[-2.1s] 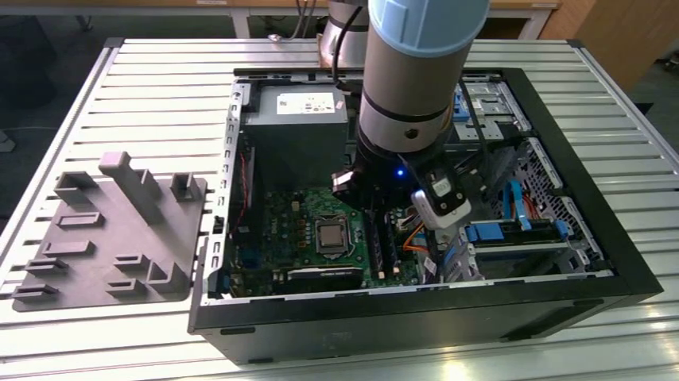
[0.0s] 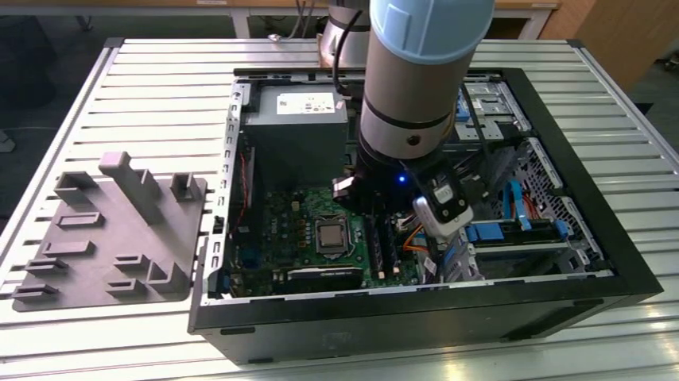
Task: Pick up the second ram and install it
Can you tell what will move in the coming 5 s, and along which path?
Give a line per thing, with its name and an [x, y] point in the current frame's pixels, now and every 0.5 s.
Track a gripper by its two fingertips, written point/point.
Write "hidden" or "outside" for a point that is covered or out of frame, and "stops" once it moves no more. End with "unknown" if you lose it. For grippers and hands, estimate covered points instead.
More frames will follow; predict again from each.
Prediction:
gripper: [379, 226]/[378, 226] [379, 228]/[379, 228] [380, 230]/[379, 230] [380, 232]/[380, 232] [380, 234]/[380, 234] [381, 237]/[380, 237] [381, 239]/[381, 239] [382, 241]/[381, 241] stops

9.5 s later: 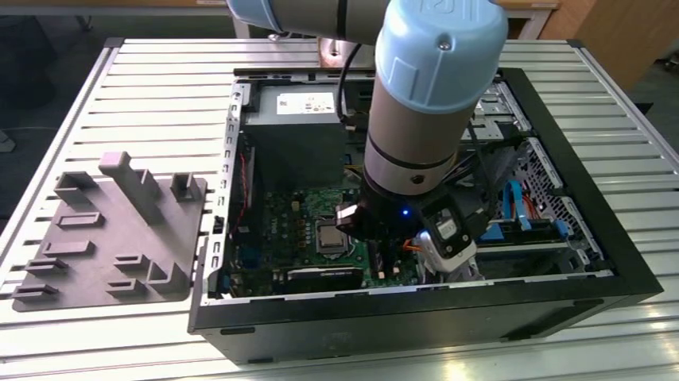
gripper: [382, 250]/[381, 250] [381, 250]/[381, 250] [381, 250]/[381, 250] [382, 248]/[382, 248] [383, 244]/[383, 244] [384, 243]/[383, 243] [384, 242]/[383, 243] [383, 239]/[383, 239] [382, 233]/[382, 233] [381, 225]/[380, 225] [380, 220]/[379, 220]

